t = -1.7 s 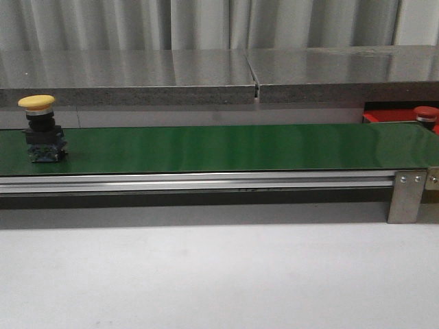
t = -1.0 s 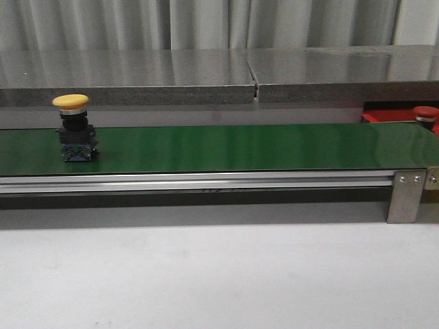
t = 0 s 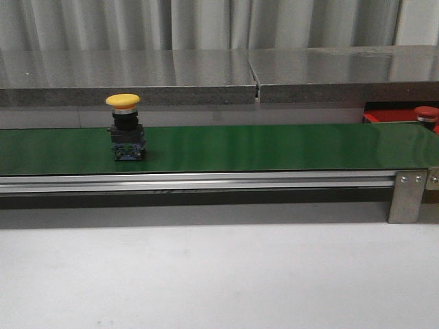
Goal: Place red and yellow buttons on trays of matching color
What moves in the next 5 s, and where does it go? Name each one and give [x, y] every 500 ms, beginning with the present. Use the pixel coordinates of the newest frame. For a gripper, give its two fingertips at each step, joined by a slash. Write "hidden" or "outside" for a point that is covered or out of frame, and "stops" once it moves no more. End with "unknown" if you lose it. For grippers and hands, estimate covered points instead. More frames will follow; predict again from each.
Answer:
yellow push button: [126, 127] [150, 127] [174, 127] [197, 127] [220, 126] [245, 125] [269, 125] [294, 124] [319, 124] [338, 122] [409, 100]
red push button: hidden hidden hidden hidden [5, 131] [23, 129] [46, 128] [70, 128] [95, 127] [118, 127] [141, 127]
robot's right gripper: outside outside outside outside outside outside outside [405, 36]/outside [336, 84]/[373, 84] [329, 109]/[350, 109] [387, 72]/[411, 73]

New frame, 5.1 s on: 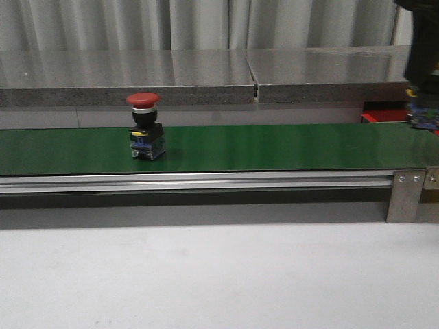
red push button: [146, 127] [170, 126] [194, 126] [218, 125] [243, 125] [267, 124] [293, 124] [318, 123] [364, 88] hidden hidden
robot's right gripper: [424, 75]/outside outside outside outside outside [391, 54]/[436, 61] [312, 83]/[351, 86] [304, 107]/[326, 107] [351, 71]/[373, 72] outside outside

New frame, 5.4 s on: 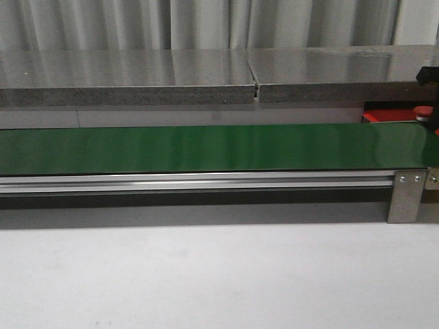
robot's right gripper: outside [434, 119]/outside outside outside outside outside stops

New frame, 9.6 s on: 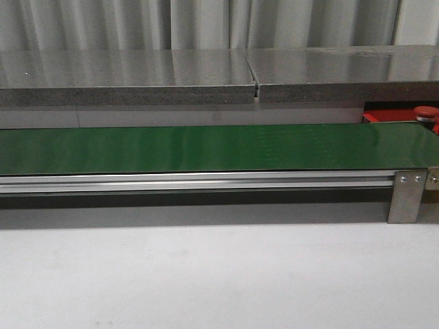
yellow push button: hidden hidden hidden [9, 130] [25, 130] [48, 129] [73, 129] [95, 128] [119, 128] [142, 128] [166, 127]

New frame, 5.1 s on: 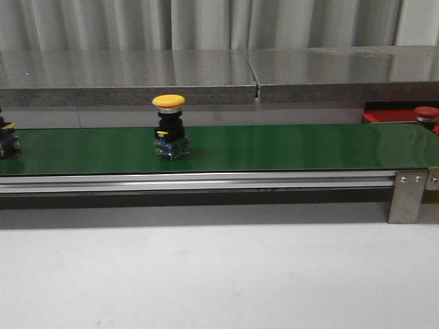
yellow push button: [171, 127] [195, 127] [218, 126] [241, 126] [278, 110] [323, 85] [350, 69] hidden hidden hidden hidden
red push button: [0, 126] [16, 124] [39, 124] [61, 123] [84, 123] [106, 123] [129, 123] [152, 122] [175, 122] [198, 121] [217, 121]
robot's right gripper: outside [384, 7]/[424, 8] [290, 67]/[322, 63] [246, 105]/[276, 98] [244, 103]/[263, 98] [271, 63]/[291, 60] [407, 42]/[433, 43] outside outside outside outside

